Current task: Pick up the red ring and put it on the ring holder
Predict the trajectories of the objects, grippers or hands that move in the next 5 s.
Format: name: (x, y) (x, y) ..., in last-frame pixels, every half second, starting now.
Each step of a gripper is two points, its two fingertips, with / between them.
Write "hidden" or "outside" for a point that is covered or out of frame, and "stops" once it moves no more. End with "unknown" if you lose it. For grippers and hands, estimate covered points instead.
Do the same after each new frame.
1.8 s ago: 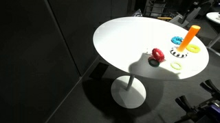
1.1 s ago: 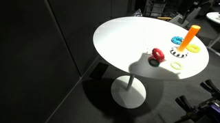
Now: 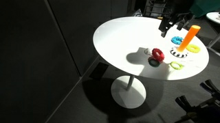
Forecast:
red ring: (158, 55) (158, 55) (158, 55) (158, 55) (158, 55) (158, 55) (159, 55) (161, 55) (165, 51) (169, 43) (174, 35)
gripper: (178, 30)/(163, 36) (169, 36)/(155, 42) (166, 40)/(151, 45) (165, 45)/(151, 49) (164, 47)/(150, 51) (164, 47)/(150, 51) (164, 48)/(152, 52) (160, 51)/(155, 52) (160, 50)/(155, 52) (164, 43)/(159, 45) (169, 32)/(165, 34)

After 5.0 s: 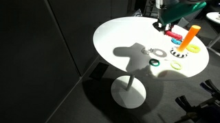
red ring: (174, 35) (181, 23) (189, 14) (196, 16) (202, 18) (206, 19) (205, 19) (203, 21) (201, 23) (199, 25) (198, 27)
gripper: (169, 32)/(165, 34) (176, 19)/(170, 22) (183, 10)/(177, 13) (190, 12)/(184, 15) (197, 16)/(190, 19) (200, 15)/(194, 19) (199, 16)/(193, 19) (197, 18)/(191, 21) (194, 20)/(189, 23) (192, 22)/(187, 25) (192, 23)/(186, 26)

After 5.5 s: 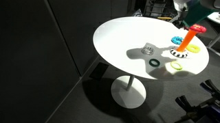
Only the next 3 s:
red ring: (197, 28) (197, 28) (194, 31) (181, 50) stops
gripper: (194, 22)/(184, 28) (198, 18)/(180, 29) (196, 15)/(178, 25) (187, 17)/(170, 25) (178, 26)/(162, 31) (174, 31)/(159, 34) (175, 33)/(161, 35)

